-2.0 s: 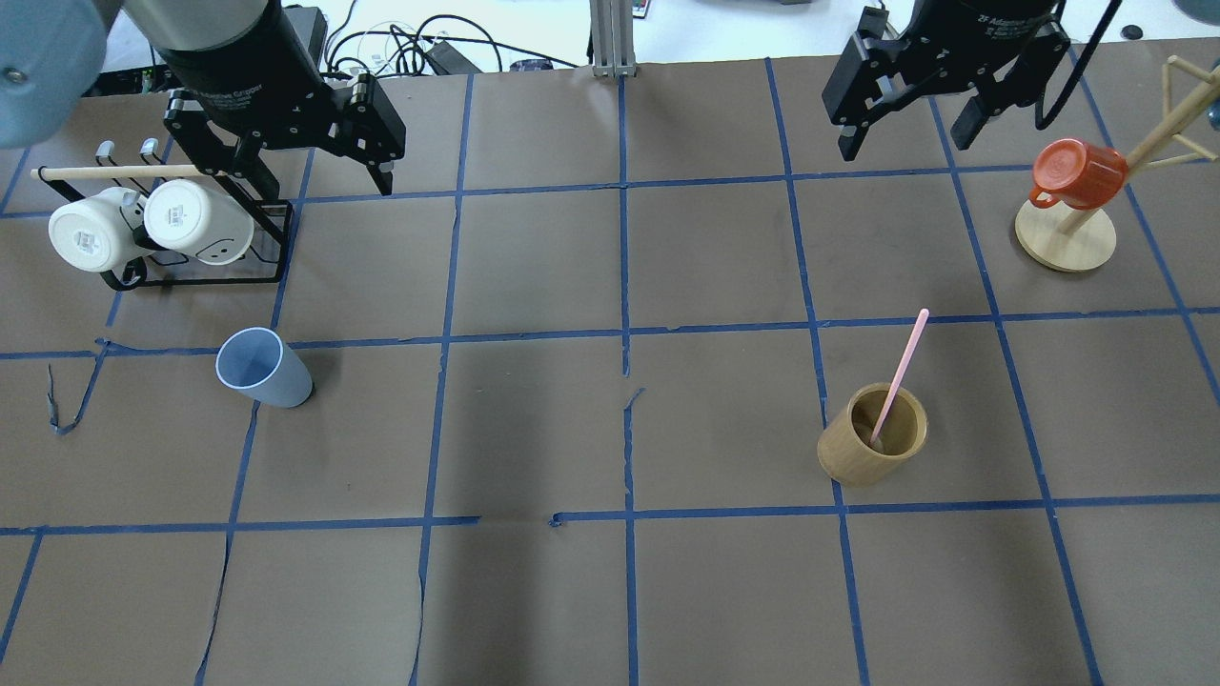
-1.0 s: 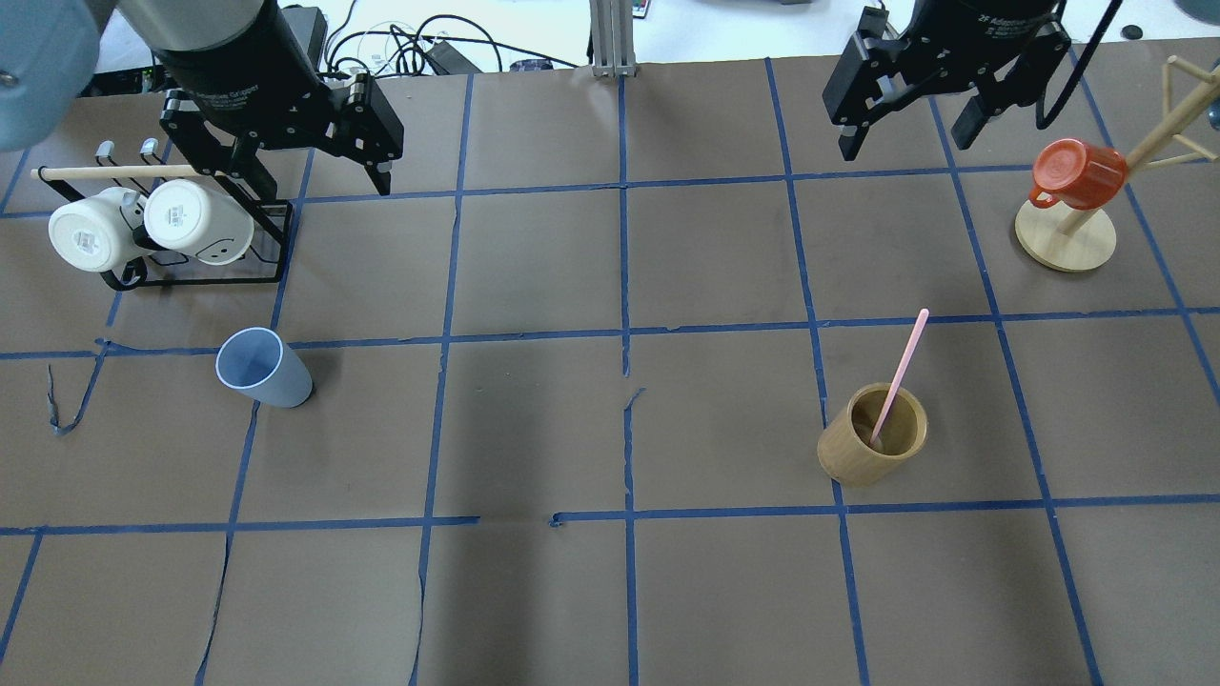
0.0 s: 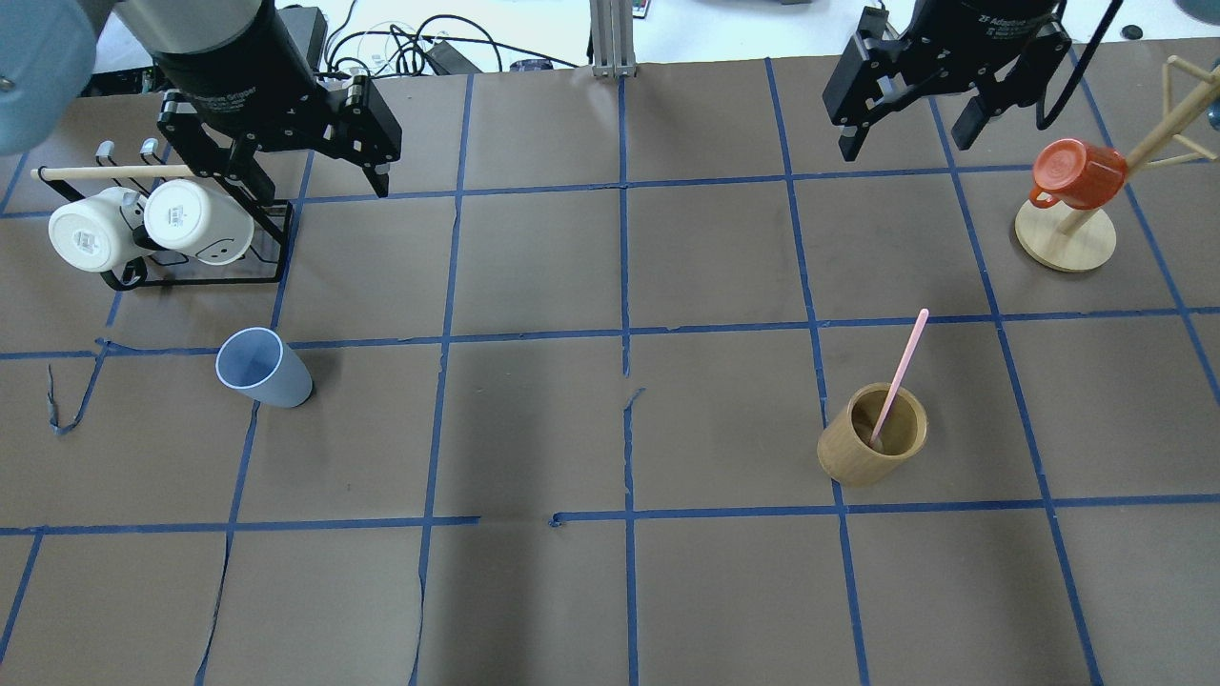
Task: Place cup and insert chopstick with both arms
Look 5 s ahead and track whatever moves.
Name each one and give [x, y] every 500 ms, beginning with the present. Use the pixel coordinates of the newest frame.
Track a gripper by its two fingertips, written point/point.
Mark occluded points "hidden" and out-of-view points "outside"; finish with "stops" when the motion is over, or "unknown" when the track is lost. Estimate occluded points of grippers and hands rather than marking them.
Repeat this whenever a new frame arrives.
light blue cup: [265, 368] [265, 368] [265, 368] [265, 368] [265, 368] [265, 368] [265, 368] [265, 368] [264, 370] [265, 366] [289, 337]
robot's left gripper: [275, 198]/[380, 189] [274, 198]/[378, 190] [273, 199]/[377, 191] [273, 198]/[377, 190] [270, 198]/[374, 190] [261, 235]/[360, 227] [244, 319]/[329, 317] [238, 367]/[313, 370] [254, 369]/[309, 372] [281, 367]/[284, 368] [310, 328]/[313, 328]
robot's right gripper: [849, 153]/[954, 144] [849, 153]/[954, 144] [849, 153]/[954, 144] [850, 153]/[954, 144] [850, 153]/[954, 144] [849, 153]/[954, 144] [846, 165]/[950, 156] [852, 236]/[951, 236] [871, 301]/[965, 312] [869, 326]/[956, 343] [871, 342]/[934, 355]

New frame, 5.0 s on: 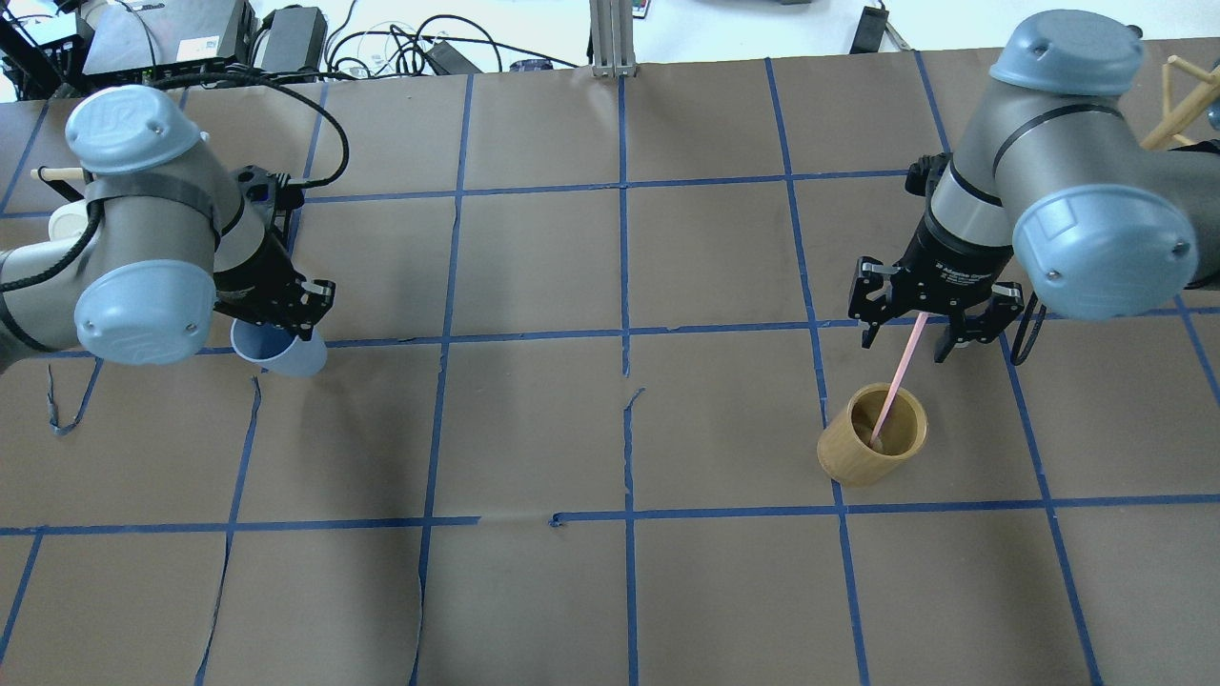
light blue cup: [278, 341] [389, 309] [478, 307] [583, 282] [600, 259] [602, 251] [611, 248] stops
pink chopstick: [894, 385] [893, 385] [887, 385] [903, 326] [916, 271] [918, 239] [912, 216] [836, 167] [753, 165] [672, 183] [621, 199]
robot's left gripper: [301, 333]/[305, 333] [420, 288]/[423, 287] [537, 286]/[540, 285] [611, 260]/[614, 258] [629, 229]/[631, 227] [623, 229]/[626, 227] [591, 216]/[640, 190] [484, 166]/[560, 139] [339, 171]/[436, 159] [276, 228]/[379, 221] [256, 216]/[359, 207]
robot's right gripper: [869, 341]/[937, 355] [887, 348]/[915, 354] [902, 332]/[910, 334] [924, 272]/[933, 273] [949, 188]/[958, 190] [947, 163]/[957, 165] [938, 139]/[947, 141] [875, 104]/[883, 106] [742, 87]/[750, 88] [654, 115]/[662, 115] [618, 148]/[626, 148]

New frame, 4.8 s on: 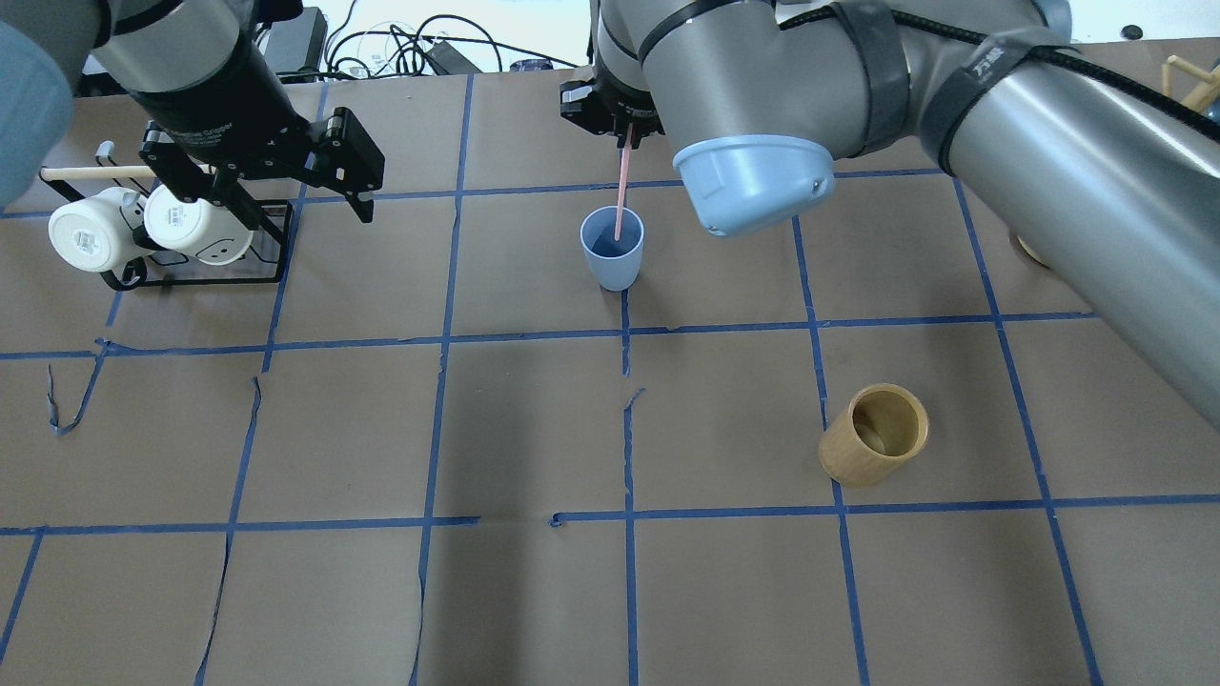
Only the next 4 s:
pink chopstick: [621, 194] [620, 206] [618, 219] [624, 214] [626, 204] stops
robot's right gripper: [627, 138]/[635, 138] [613, 156]/[621, 157] [617, 171]/[624, 171] [617, 179]/[630, 180] [616, 141]/[652, 145] [746, 160]/[804, 156] [837, 189]/[912, 174] [835, 211]/[933, 191] [854, 228]/[958, 208]

